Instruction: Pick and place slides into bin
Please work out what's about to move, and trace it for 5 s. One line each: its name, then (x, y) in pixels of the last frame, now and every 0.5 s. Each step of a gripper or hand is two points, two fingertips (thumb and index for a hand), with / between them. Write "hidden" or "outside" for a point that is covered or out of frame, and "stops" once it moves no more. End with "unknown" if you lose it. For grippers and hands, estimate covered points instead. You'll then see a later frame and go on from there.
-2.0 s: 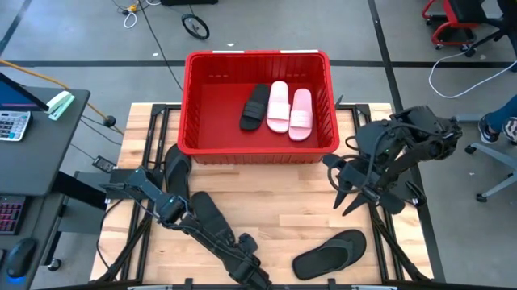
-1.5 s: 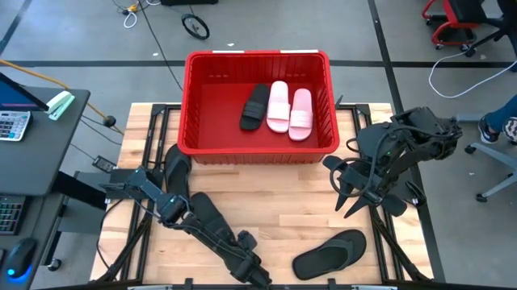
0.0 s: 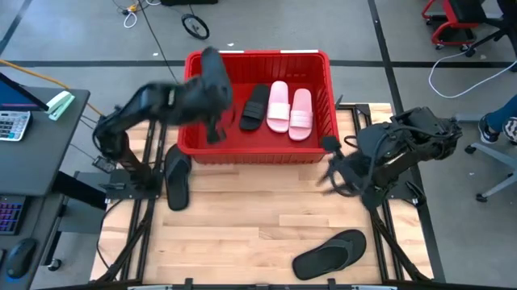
black slide: (215, 77) (220, 91) (219, 99) stops
black flip-flop: (178, 176) (178, 176) (178, 176) (178, 176) (178, 176) (178, 176) (178, 176) (178, 176) (178, 176) (193, 185) (219, 199)
robot's left gripper: (222, 109)/(223, 110) (220, 106)/(220, 106) (216, 116)/(216, 118) (208, 110)/(211, 121) (226, 89)/(230, 101) (227, 118)/(227, 119) (216, 197)/(217, 198) (185, 212)/(194, 216) (181, 185)/(194, 188) (182, 179)/(190, 180) (214, 201)/(214, 201)
robot's right gripper: (322, 195)/(317, 186) (306, 153)/(305, 144) (300, 137)/(300, 129) (299, 136)/(300, 129) (281, 149)/(283, 141) (283, 184)/(283, 183) (301, 210)/(301, 210) (311, 230)/(311, 230) (307, 240)/(308, 239) (301, 231)/(301, 230) (301, 231)/(301, 230)

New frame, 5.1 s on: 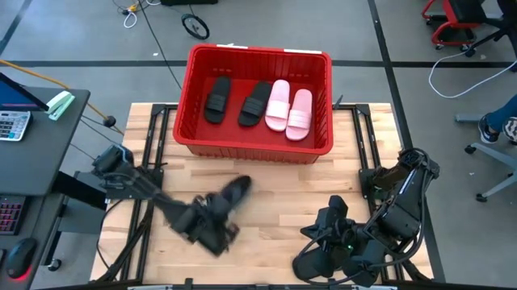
black flip-flop: (224, 201) (250, 177) (247, 111) (237, 115) (236, 132) (235, 138) stops
robot's left gripper: (226, 213)/(226, 213) (242, 201)/(242, 201) (242, 116)/(242, 116) (238, 123)/(238, 123) (235, 124)/(235, 128) (220, 130)/(219, 141) (235, 91)/(234, 102) (253, 79)/(257, 91) (263, 119)/(264, 132) (264, 135)/(264, 147) (263, 135)/(263, 147)
robot's right gripper: (301, 231)/(302, 230) (304, 234)/(305, 234) (304, 198)/(304, 197) (320, 149)/(320, 149) (326, 143)/(326, 142) (323, 145)/(323, 144) (314, 203)/(315, 202) (318, 254)/(322, 249) (320, 261)/(323, 255) (337, 251)/(342, 246) (337, 248)/(340, 242)

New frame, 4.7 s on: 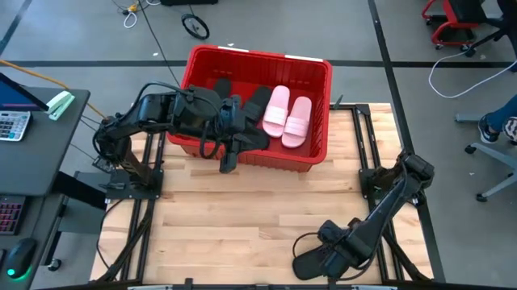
black flip-flop: (330, 255) (330, 252) (334, 241) (329, 190) (324, 138) (296, 121) (271, 128) (271, 134) stops
robot's left gripper: (263, 135)/(263, 147) (263, 135)/(263, 147) (263, 135)/(263, 146) (263, 137)/(263, 146) (261, 104)/(263, 110) (246, 55)/(249, 59) (221, 34)/(225, 38) (215, 31)/(218, 34) (215, 32)/(218, 35) (214, 39)/(216, 41) (209, 69)/(211, 71)
robot's right gripper: (336, 249)/(340, 244) (338, 243)/(341, 237) (344, 231)/(347, 227) (333, 242)/(334, 242) (320, 144)/(320, 144) (305, 95)/(305, 95) (287, 120)/(287, 120) (286, 127)/(287, 127) (283, 128)/(288, 125) (277, 142)/(283, 137) (310, 121)/(315, 115)

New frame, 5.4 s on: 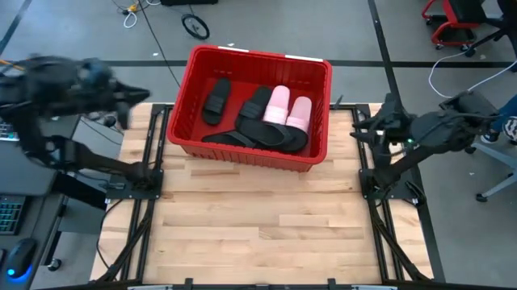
robot's left gripper: (156, 91)/(158, 92) (147, 113)/(147, 114) (188, 139)/(188, 140) (203, 162)/(203, 162) (200, 166)/(200, 166) (205, 163)/(204, 165) (207, 169)/(207, 170) (207, 169)/(207, 171) (202, 170)/(202, 171) stops
robot's right gripper: (349, 133)/(351, 126) (355, 157)/(353, 148) (338, 172)/(336, 165) (333, 177)/(331, 170) (335, 183)/(332, 176) (328, 187)/(325, 180) stops

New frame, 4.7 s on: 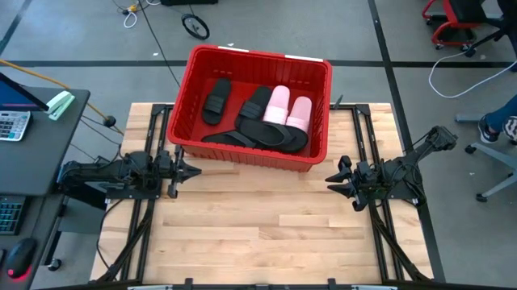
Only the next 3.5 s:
black computer mouse: (21, 258) (21, 258) (21, 258) (23, 255) (25, 248) (26, 247) (26, 250) (27, 252)
human hand: outside outside (12, 247)/(30, 253) (16, 244)/(31, 254) (16, 238)/(33, 247) (17, 237)/(34, 247) (18, 239)/(34, 250) (19, 241)/(35, 253)

